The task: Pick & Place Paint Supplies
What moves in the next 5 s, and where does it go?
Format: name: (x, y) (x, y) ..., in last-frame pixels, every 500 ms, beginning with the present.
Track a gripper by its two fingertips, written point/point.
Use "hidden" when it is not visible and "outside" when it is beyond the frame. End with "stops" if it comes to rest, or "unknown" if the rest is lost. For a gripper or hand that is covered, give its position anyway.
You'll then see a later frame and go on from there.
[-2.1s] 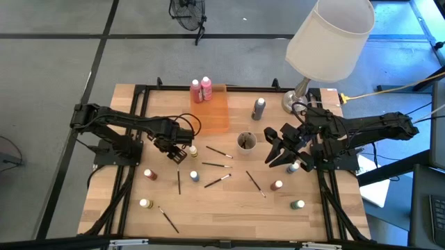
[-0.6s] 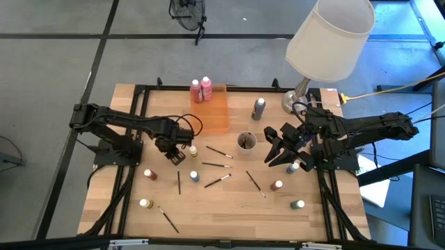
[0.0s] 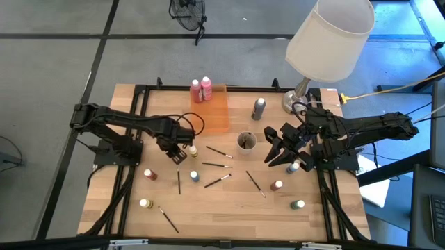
robot's left gripper: (168, 149)/(172, 153) (160, 147)/(163, 152) (168, 141)/(171, 146) (173, 125)/(177, 129) (180, 120)/(183, 124) (185, 118)/(188, 122) (186, 115)/(189, 119) (186, 115)/(189, 119) (187, 112)/(190, 116) (190, 108)/(192, 112) (190, 103)/(192, 107)
robot's right gripper: (268, 166)/(264, 162) (268, 166)/(264, 162) (268, 166)/(265, 163) (268, 165)/(264, 162) (267, 165)/(264, 162) (267, 166)/(264, 162) (267, 165)/(263, 161) (266, 163)/(263, 159) (266, 162)/(263, 159) (265, 157)/(261, 154) (263, 152)/(260, 148)

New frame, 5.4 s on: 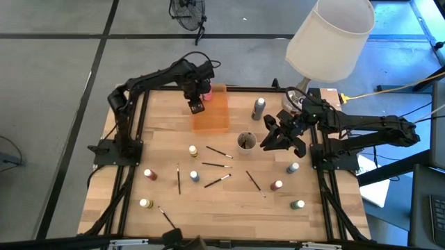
robot's left gripper: (194, 102)/(195, 106) (192, 104)/(193, 108) (193, 103)/(194, 107) (193, 103)/(194, 108) (194, 104)/(195, 108) (191, 104)/(191, 108) (192, 104)/(192, 110) (189, 100)/(190, 105) (190, 91)/(190, 97) (187, 88)/(189, 94) (176, 121)/(178, 126)
robot's right gripper: (263, 149)/(260, 146) (264, 148)/(261, 145) (266, 146)/(262, 143) (267, 146)/(263, 144) (266, 145)/(263, 142) (267, 143)/(263, 140) (267, 143)/(264, 140) (268, 144)/(265, 142) (272, 149)/(268, 146) (284, 155)/(279, 152) (300, 170)/(294, 168)

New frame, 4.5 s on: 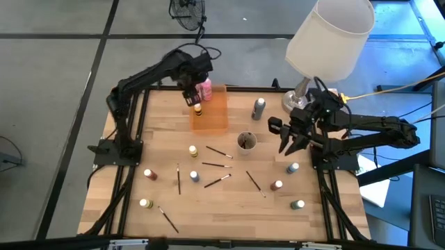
robot's left gripper: (187, 88)/(189, 94) (176, 121)/(178, 126) (174, 142)/(178, 148) (169, 159)/(171, 166) (161, 176)/(162, 184) (155, 183)/(154, 191) (161, 175)/(161, 184) (163, 173)/(163, 181) stops
robot's right gripper: (284, 155)/(279, 152) (300, 170)/(294, 168) (306, 191)/(300, 189) (276, 183)/(271, 179) (254, 183)/(251, 179) (260, 190)/(260, 186) (286, 188)/(289, 186) (277, 179)/(286, 175) (282, 180)/(292, 177) (288, 184)/(299, 179) (277, 188)/(286, 182)

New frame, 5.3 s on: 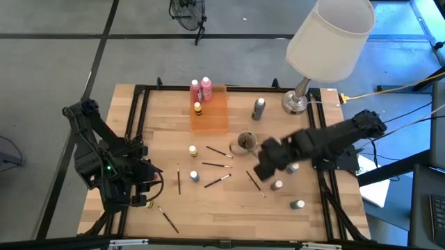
robot's left gripper: (163, 172)/(163, 181) (163, 160)/(164, 169) (162, 152)/(163, 160) (162, 150)/(164, 158) stops
robot's right gripper: (263, 170)/(272, 165) (256, 118)/(266, 118) (253, 111)/(263, 110) (256, 104)/(266, 103) stops

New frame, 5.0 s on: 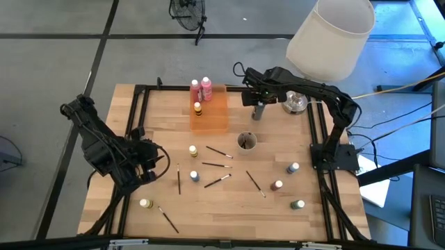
small orange-yellow paint bottle: (197, 109) (197, 109) (197, 109) (197, 109) (197, 109) (197, 109) (197, 109) (197, 109) (197, 109) (202, 108) (210, 109)
gray paint bottle: (258, 109) (259, 109) (256, 107) (253, 105) (247, 100) (233, 84) (222, 86) (223, 86) (224, 88) (228, 91) (235, 92)
orange plastic tray: (209, 110) (209, 110) (209, 110) (209, 110) (209, 110) (209, 110) (209, 110) (209, 110) (209, 110) (213, 110) (221, 110)
dark pink paint bottle: (195, 91) (195, 91) (195, 91) (195, 91) (195, 91) (195, 91) (195, 91) (195, 91) (195, 91) (200, 91) (208, 92)
bright pink paint bottle: (207, 88) (207, 88) (207, 88) (207, 88) (207, 88) (207, 88) (207, 88) (207, 88) (206, 88) (210, 88) (218, 89)
robot's left gripper: (162, 148)/(164, 156) (162, 148)/(164, 155) (162, 148)/(164, 156) (161, 149)/(163, 156) (161, 149)/(163, 157) (162, 148)/(164, 155) (162, 144)/(164, 152) (158, 140)/(160, 148) (159, 136)/(162, 144) stops
robot's right gripper: (256, 103)/(265, 102) (259, 103)/(264, 102) (260, 105)/(265, 104) (258, 109)/(263, 108) (249, 93)/(254, 92) (238, 78)/(243, 77) (228, 80)/(233, 79) (228, 79)/(233, 78) (228, 82)/(232, 80) (232, 85)/(237, 83) (237, 86)/(241, 84)

